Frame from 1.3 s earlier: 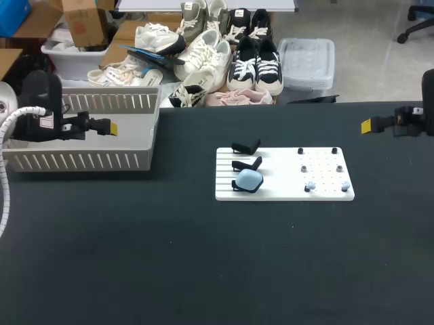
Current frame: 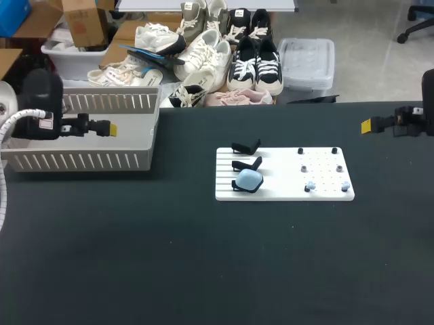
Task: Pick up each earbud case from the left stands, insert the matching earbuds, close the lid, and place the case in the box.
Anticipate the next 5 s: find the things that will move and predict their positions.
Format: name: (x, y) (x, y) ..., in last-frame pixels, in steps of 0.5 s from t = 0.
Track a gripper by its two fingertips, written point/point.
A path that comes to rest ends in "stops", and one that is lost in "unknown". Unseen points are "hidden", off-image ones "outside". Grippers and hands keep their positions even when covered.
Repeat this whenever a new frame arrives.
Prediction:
robot's left gripper: (84, 132)/(115, 132) (110, 125)/(135, 141) (134, 123)/(143, 152) (159, 127)/(160, 160) (183, 138)/(180, 172) (207, 147)/(204, 180) (222, 153)/(224, 184) (232, 160)/(235, 190) (237, 165)/(240, 194) (240, 168)/(243, 195) (243, 172)/(246, 194)

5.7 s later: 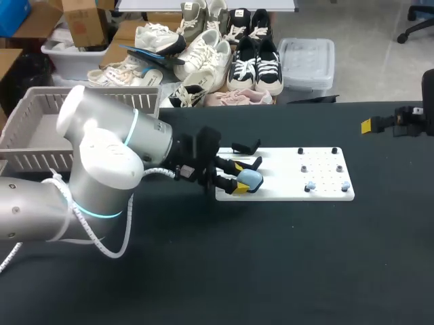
light blue earbud case: (250, 179) (250, 179) (250, 179) (249, 175) (254, 166) (264, 152) (278, 142) (292, 138) (299, 139) (302, 142) (304, 144)
robot's left gripper: (244, 175)/(246, 189) (245, 176)/(246, 188) (244, 179)/(245, 187) (244, 178)/(245, 186) (242, 164)/(243, 172) (251, 151)/(253, 159) (273, 141)/(276, 150) (286, 138)/(288, 147) (294, 139)/(296, 148) (298, 144)/(300, 153) (299, 145)/(301, 154)
robot's right gripper: (364, 129)/(394, 131) (364, 129)/(394, 131) (364, 129)/(394, 131) (364, 129)/(394, 131) (364, 129)/(394, 131) (362, 131)/(391, 132) (349, 145)/(376, 141) (336, 152)/(360, 145) (321, 153)/(343, 145) (316, 150)/(337, 142) (317, 148)/(337, 139)

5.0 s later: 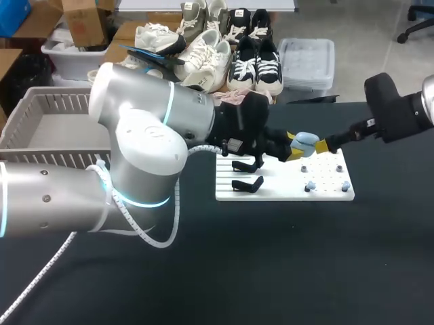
light blue earbud case: (304, 144) (304, 146) (292, 134) (281, 137) (279, 139) (281, 142) (280, 146) (280, 150) stops
robot's left gripper: (299, 145)/(301, 154) (298, 147)/(300, 156) (286, 137)/(288, 146) (275, 141)/(277, 150) (276, 141)/(278, 151) (278, 151)/(279, 161) stops
robot's right gripper: (317, 148)/(337, 139) (329, 136)/(350, 127) (357, 145)/(380, 137) (359, 147)/(385, 140) (360, 147)/(387, 140) (362, 148)/(389, 141) (360, 149)/(386, 142) (365, 150)/(392, 141) (367, 166)/(393, 148) (356, 183)/(382, 163) (344, 192)/(371, 169)

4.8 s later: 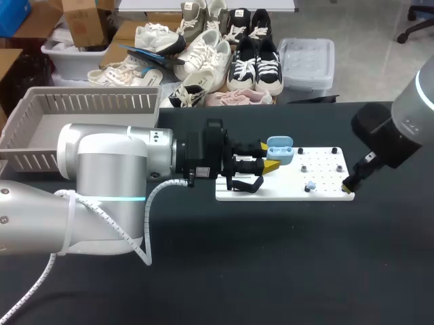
robot's right gripper: (347, 188)/(373, 166) (341, 196)/(369, 173) (341, 198)/(372, 174) (337, 201)/(368, 177) (338, 196)/(363, 178) (340, 194)/(360, 180) (342, 193)/(358, 183) (341, 192)/(356, 183) (341, 193)/(355, 184) (343, 191)/(354, 183) (345, 189)/(352, 185)

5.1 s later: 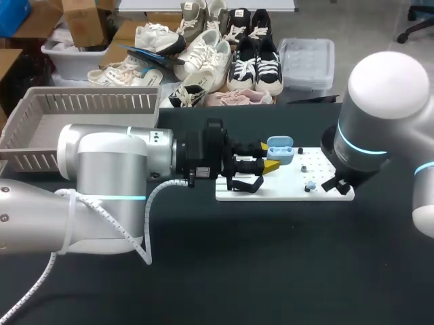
light blue earbud: hidden hidden hidden hidden hidden (364, 183) (365, 183) (358, 175) (344, 163) (331, 150) (316, 145)
robot's right gripper: (345, 189)/(352, 185) (346, 188)/(351, 185) (345, 185)/(351, 181) (349, 185)/(354, 182) (349, 185)/(354, 182) (356, 187)/(362, 185) (363, 189)/(371, 189) (359, 180)/(367, 181) (353, 166)/(361, 168) (334, 152)/(342, 154) (307, 143)/(314, 144)

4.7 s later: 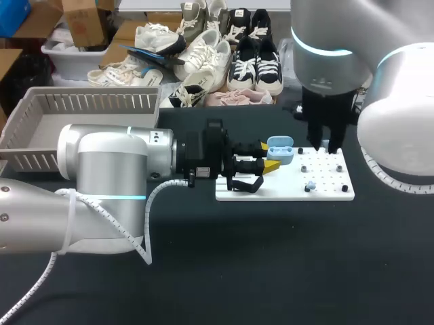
light blue earbud: (325, 145) (310, 144) (295, 144) (285, 144) stops
robot's right gripper: (322, 148)/(330, 149) (298, 139)/(306, 140) (290, 138)/(297, 140) (284, 146)/(291, 147) stops

